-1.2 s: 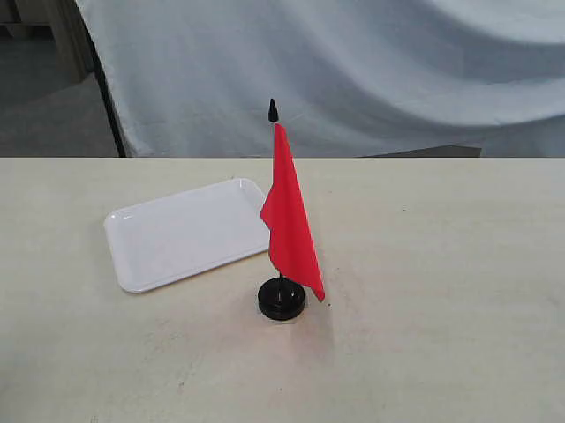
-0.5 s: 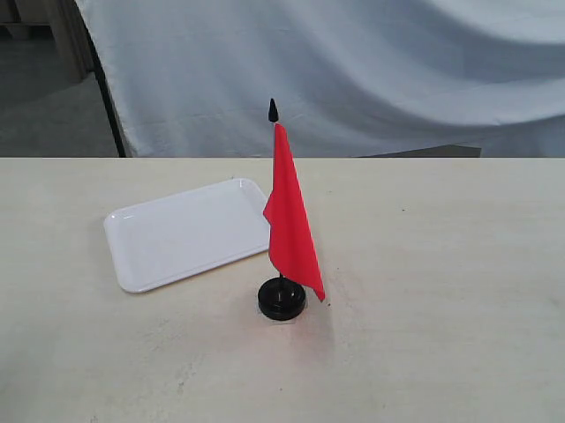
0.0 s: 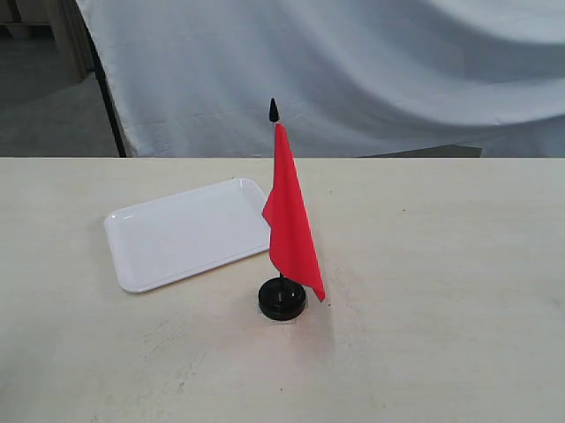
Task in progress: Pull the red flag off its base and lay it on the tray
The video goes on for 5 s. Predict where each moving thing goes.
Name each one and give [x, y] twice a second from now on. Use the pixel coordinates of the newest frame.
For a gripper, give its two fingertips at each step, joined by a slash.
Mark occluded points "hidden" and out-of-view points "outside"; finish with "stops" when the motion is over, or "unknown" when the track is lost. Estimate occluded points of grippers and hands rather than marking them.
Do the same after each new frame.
red flag with black pole: [290, 211] [290, 211] [290, 211] [290, 211] [288, 209] [278, 184] [261, 133] [211, 151] [185, 211] [200, 225] [204, 233]
robot's right gripper: outside outside [347, 258]/[347, 258] [317, 276]/[376, 237] [260, 270]/[315, 226] [272, 249]/[277, 245] [276, 165]/[279, 162] [241, 193]/[242, 189] [237, 204]/[237, 200] [245, 213]/[246, 196] [240, 233]/[248, 190]

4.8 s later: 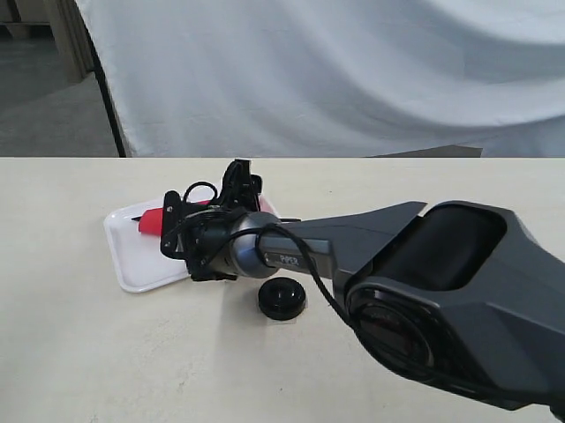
robot's right gripper: [243, 234]/[248, 186] [237, 210]/[238, 207] [389, 204]/[390, 204] outside outside outside outside outside outside outside outside

